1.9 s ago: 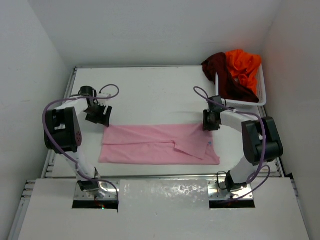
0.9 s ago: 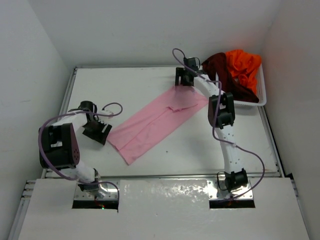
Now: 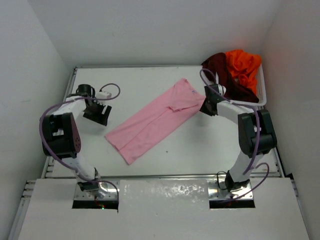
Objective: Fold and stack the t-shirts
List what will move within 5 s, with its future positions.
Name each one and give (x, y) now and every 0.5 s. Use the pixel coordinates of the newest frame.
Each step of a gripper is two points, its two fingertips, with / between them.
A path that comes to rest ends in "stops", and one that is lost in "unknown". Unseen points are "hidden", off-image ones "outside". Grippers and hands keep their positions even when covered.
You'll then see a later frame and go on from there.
pink t-shirt: (157, 121) (156, 120) (157, 116) (159, 112) (159, 112) (159, 112) (160, 113) (165, 116) (167, 118) stops
robot's left gripper: (97, 120)/(107, 125) (106, 132)/(111, 134) (116, 138)/(120, 143) (128, 139)/(131, 147) (107, 125)/(115, 133) (108, 122)/(116, 129) (113, 125)/(121, 133) (125, 126)/(131, 135) (155, 153)/(152, 166) (154, 154)/(147, 164) (156, 160)/(152, 165)
robot's right gripper: (203, 110)/(206, 111) (199, 101)/(200, 102) (186, 82)/(187, 82) (189, 74)/(199, 78) (179, 102)/(188, 103) (174, 151)/(182, 152) (167, 153)/(169, 153) (181, 154)/(181, 154) (187, 157)/(191, 158) (189, 160)/(195, 160) (187, 160)/(190, 160)

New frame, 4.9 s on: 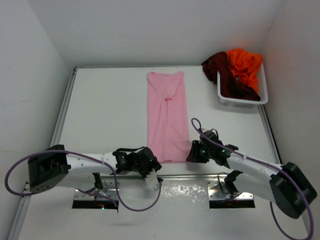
pink t-shirt: (167, 118) (167, 115) (167, 105) (167, 102) (167, 100) (167, 99) (167, 98) (167, 98) (167, 99) (167, 99) (169, 114)
robot's left gripper: (156, 159)/(150, 166) (160, 152)/(160, 153) (155, 108)/(156, 109) (151, 97)/(152, 98) (151, 94)/(152, 95) (148, 88)/(152, 96) (139, 72)/(144, 78) (151, 120)/(149, 132) (150, 119)/(150, 125) (149, 123)/(149, 124) (145, 135)/(145, 136)
robot's right gripper: (187, 160)/(191, 160) (187, 154)/(188, 154) (187, 111)/(187, 111) (186, 102)/(186, 102) (186, 102)/(186, 102) (185, 97)/(189, 98) (190, 95)/(190, 95) (184, 122)/(190, 124) (183, 124)/(187, 125) (184, 125)/(185, 125) (186, 141)/(186, 141)

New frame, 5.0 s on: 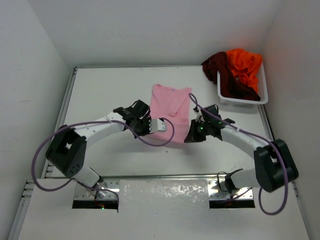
pink t-shirt: (170, 115) (165, 132) (164, 130) (163, 117) (164, 116) (163, 124) (163, 138) (163, 139) (164, 135) (163, 130) (161, 123)
robot's left gripper: (145, 135)/(145, 136) (145, 149)/(145, 150) (141, 124)/(142, 125) (143, 108)/(143, 109) (143, 110)/(144, 111) (142, 137)/(143, 138) (140, 144)/(141, 145) (141, 126)/(141, 127) (144, 119)/(144, 120) (143, 114)/(144, 114) (142, 108)/(143, 108)
robot's right gripper: (186, 141)/(186, 141) (188, 143)/(188, 143) (185, 123)/(185, 123) (184, 113)/(185, 113) (187, 114)/(187, 114) (188, 133)/(188, 133) (186, 152)/(186, 152) (186, 130)/(187, 130) (186, 120)/(186, 120) (184, 115)/(184, 115) (181, 108)/(182, 108)

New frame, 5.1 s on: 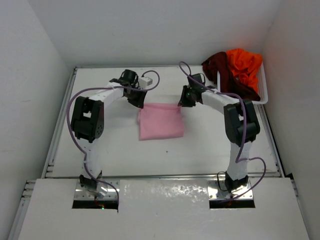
pink t-shirt: (161, 121) (158, 117) (158, 117) (157, 116) (155, 113) (153, 110) (153, 110) (152, 110) (150, 109) (146, 107) (146, 107)
robot's left gripper: (142, 106)/(143, 107) (133, 89)/(138, 91) (139, 91)/(143, 93) (144, 102)/(148, 104) (140, 99)/(145, 100) (135, 92)/(142, 93) (134, 93)/(142, 94) (139, 96)/(140, 96) (134, 95)/(135, 95) stops
robot's right gripper: (180, 104)/(182, 105) (182, 92)/(188, 92) (180, 107)/(180, 107) (170, 104)/(170, 104) (178, 93)/(180, 94) (179, 108)/(185, 109) (170, 121)/(175, 120) (170, 124)/(171, 124) (175, 129)/(175, 129) (169, 118)/(173, 118) (163, 115)/(164, 116)

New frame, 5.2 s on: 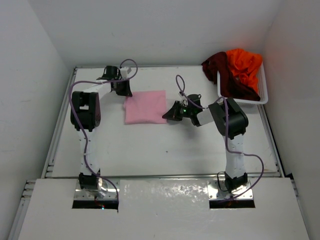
pink t-shirt: (146, 107) (147, 107) (147, 107) (147, 107) (147, 107) (134, 103) (111, 93) (93, 85) (89, 82) stops
robot's left gripper: (132, 95)/(133, 95) (133, 96)/(134, 96) (127, 90)/(139, 91) (124, 104)/(136, 103) (132, 108)/(133, 108) (124, 104)/(125, 104) (94, 92)/(95, 92) (78, 85)/(79, 85) (72, 82)/(75, 82) (56, 78)/(71, 77) (62, 66)/(63, 66)
robot's right gripper: (164, 116)/(164, 116) (169, 117)/(170, 117) (168, 115)/(173, 116) (170, 117)/(175, 118) (172, 117)/(176, 117) (174, 115)/(179, 116) (176, 115)/(181, 115) (179, 117)/(184, 117) (179, 114)/(184, 114) (178, 113)/(184, 113) (178, 111)/(183, 110)

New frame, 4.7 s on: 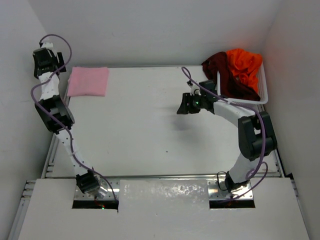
robot's left gripper: (48, 68)/(62, 67) (71, 73)/(72, 73) (73, 79)/(75, 78) (71, 63)/(78, 63) (79, 79)/(87, 79) (81, 85)/(88, 85) (80, 85)/(88, 85) (81, 84)/(89, 84) (81, 79)/(88, 79) (79, 80)/(87, 81) (78, 83)/(86, 83)
robot's right gripper: (178, 112)/(183, 112) (178, 110)/(183, 110) (178, 104)/(184, 103) (211, 57)/(227, 60) (231, 61)/(244, 66) (224, 74)/(232, 79) (228, 77)/(228, 77) (242, 59)/(242, 59) (250, 25)/(260, 28) (218, 79)/(233, 82) (224, 80)/(232, 83)

